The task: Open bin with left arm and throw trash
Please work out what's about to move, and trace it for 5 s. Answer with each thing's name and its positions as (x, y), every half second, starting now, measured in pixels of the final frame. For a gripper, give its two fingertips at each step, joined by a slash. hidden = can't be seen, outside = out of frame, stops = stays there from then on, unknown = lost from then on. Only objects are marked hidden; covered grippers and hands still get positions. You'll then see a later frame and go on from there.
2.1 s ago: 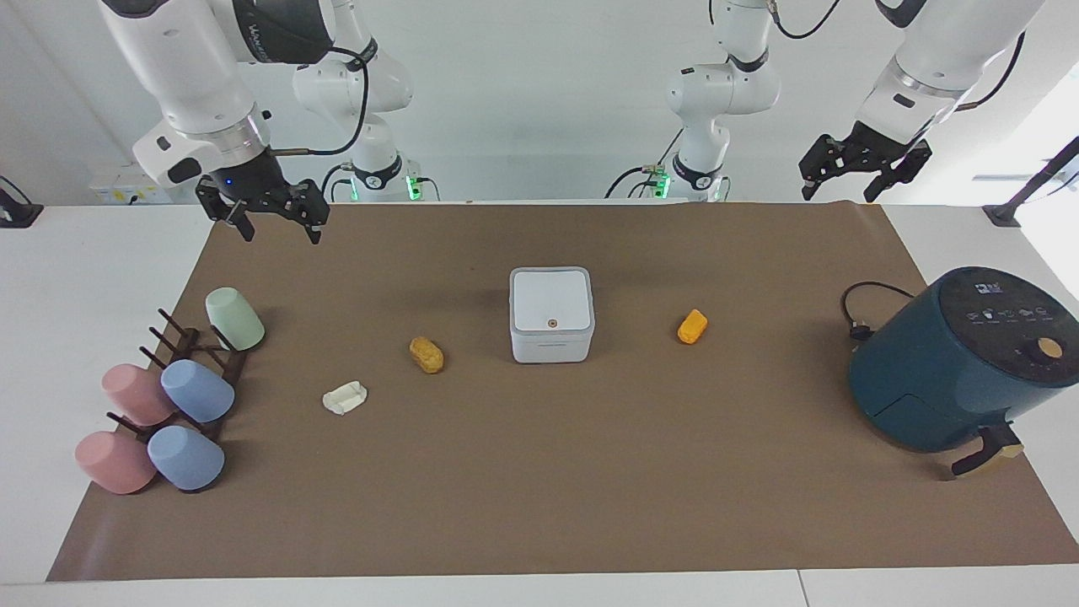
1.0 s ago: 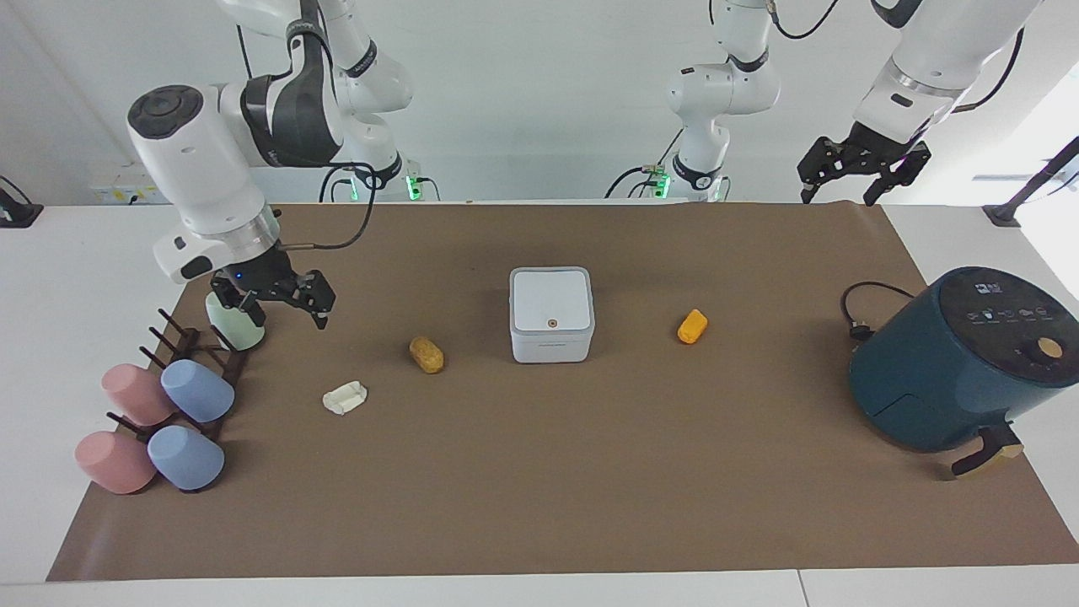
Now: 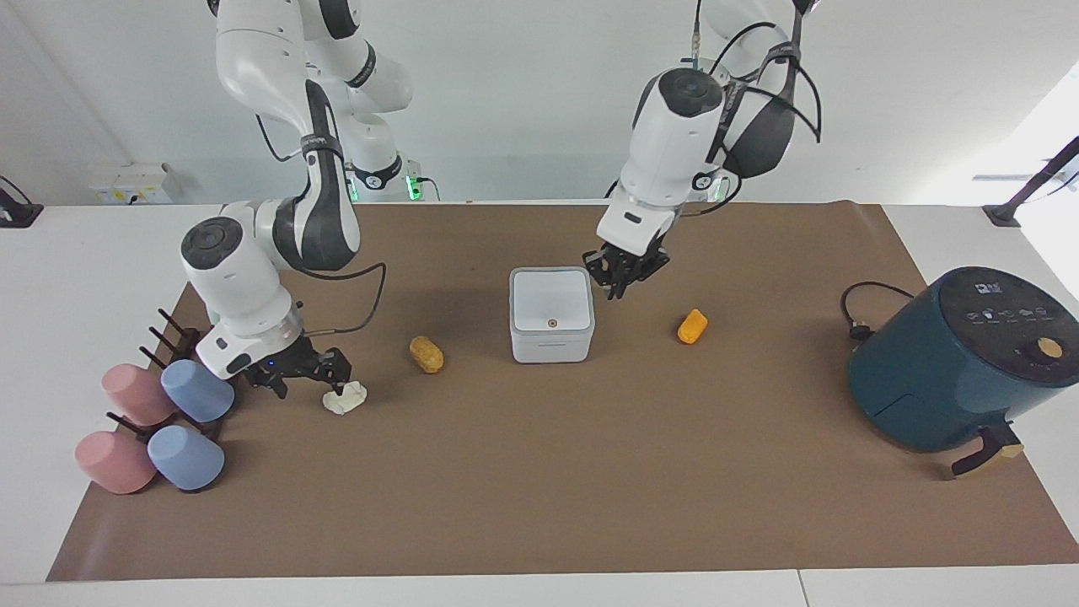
crumpled white tissue: (344, 398) (344, 398) (342, 404) (344, 411) (362, 395) (400, 374) (491, 347) (543, 324) (550, 320) (544, 325) (543, 325)
robot's left gripper: (581, 312)/(581, 312) (565, 320)/(566, 320) (550, 315)/(551, 315) (548, 314)/(548, 314) (547, 315)/(548, 315) (571, 297)/(571, 297) (683, 249)/(684, 249) (731, 281)/(764, 293) (704, 318)/(746, 342) (689, 320)/(729, 345) (681, 322)/(719, 347)
robot's right gripper: (298, 406)/(349, 401) (312, 399)/(360, 394) (327, 401)/(356, 398) (344, 402)/(345, 402) (382, 363)/(383, 363) (431, 353)/(432, 353) (514, 332)/(514, 332) (558, 309)/(559, 309) (548, 301)/(564, 304) (504, 297)/(551, 305) (414, 344)/(464, 340)

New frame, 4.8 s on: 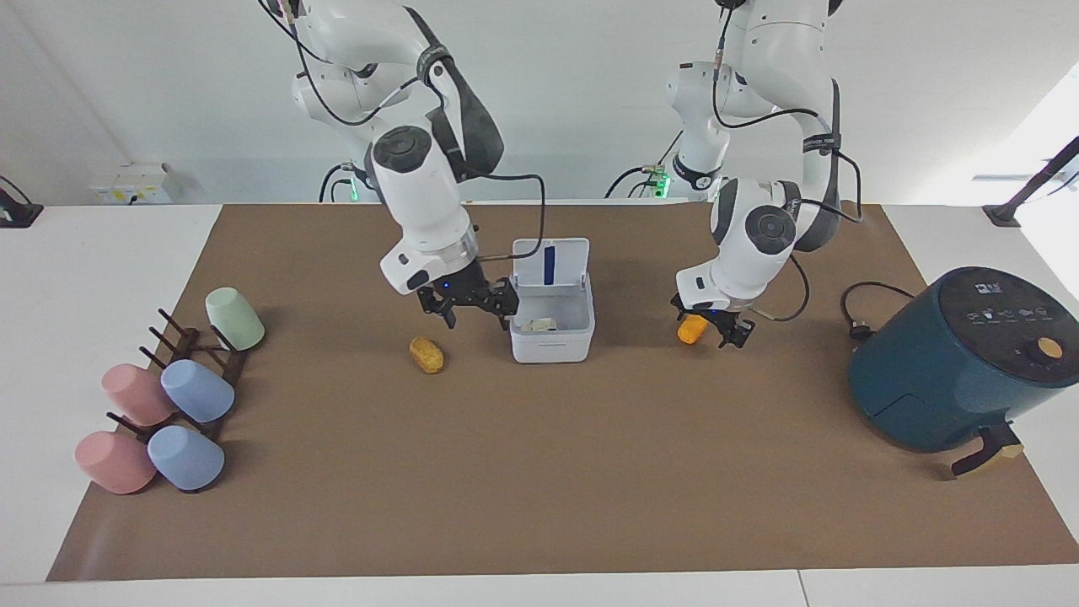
golden-brown food scrap: (427, 354) (427, 354) (427, 356) (423, 359) (412, 342) (421, 333) (459, 329) (497, 323) (528, 316) (539, 321) (539, 327)
orange food scrap: (691, 325) (691, 325) (697, 331) (680, 334) (591, 314) (556, 307) (563, 322) (566, 329) (566, 329) (560, 329) (555, 329)
robot's left gripper: (683, 321)/(721, 345) (680, 324)/(717, 347) (690, 333)/(707, 343) (667, 336)/(687, 342) (557, 310)/(577, 314) (541, 308)/(560, 313) (532, 303)/(575, 314) (605, 314)/(653, 321) (764, 285)/(817, 289) (802, 212)/(860, 217) (827, 229)/(887, 236)
robot's right gripper: (451, 327)/(500, 328) (404, 362)/(451, 351) (402, 375)/(446, 360) (415, 374)/(440, 365) (407, 358)/(427, 351) (408, 342)/(430, 338) (454, 337)/(475, 335) (500, 330)/(521, 330) (537, 319)/(557, 319) (514, 317)/(560, 318) (427, 342)/(478, 341)

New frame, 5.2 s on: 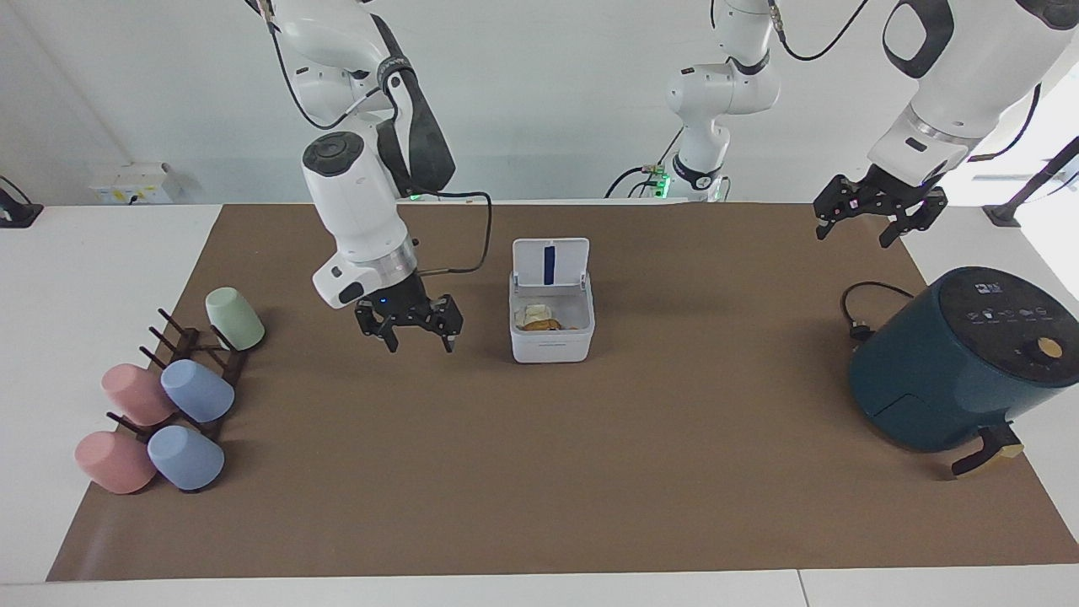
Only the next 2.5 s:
robot's right gripper: (393, 349)/(444, 350) (318, 343)/(370, 344) (283, 319)/(339, 322) (253, 275)/(312, 280) (248, 250)/(304, 257) (255, 262)/(312, 267)

